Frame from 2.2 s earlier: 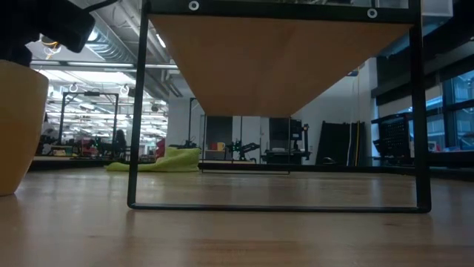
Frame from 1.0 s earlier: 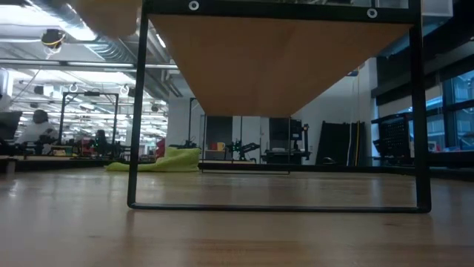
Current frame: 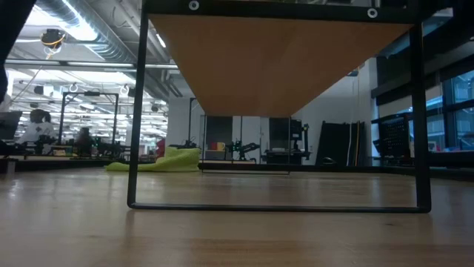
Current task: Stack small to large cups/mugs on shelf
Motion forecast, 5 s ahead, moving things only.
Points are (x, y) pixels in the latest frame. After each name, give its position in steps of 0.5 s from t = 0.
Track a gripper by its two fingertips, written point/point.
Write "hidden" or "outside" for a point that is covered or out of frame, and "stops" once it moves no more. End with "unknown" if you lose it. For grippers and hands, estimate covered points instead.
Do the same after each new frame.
robot's right gripper: (375, 31)/(391, 37) (357, 20)/(373, 32) outside/(359, 1) outside outside outside outside outside outside outside outside

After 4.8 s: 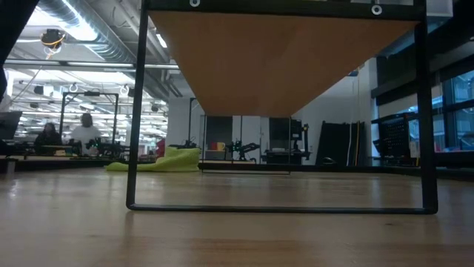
robot's left gripper: outside outside outside outside outside outside outside outside outside outside (115, 14)/(112, 8)

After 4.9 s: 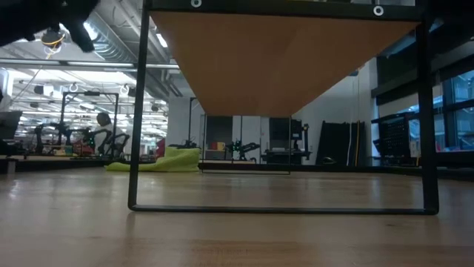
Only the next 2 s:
robot's left gripper: outside (126, 68)/(125, 63) stops
robot's right gripper: outside (391, 45)/(388, 46) (390, 51)/(387, 52) stops

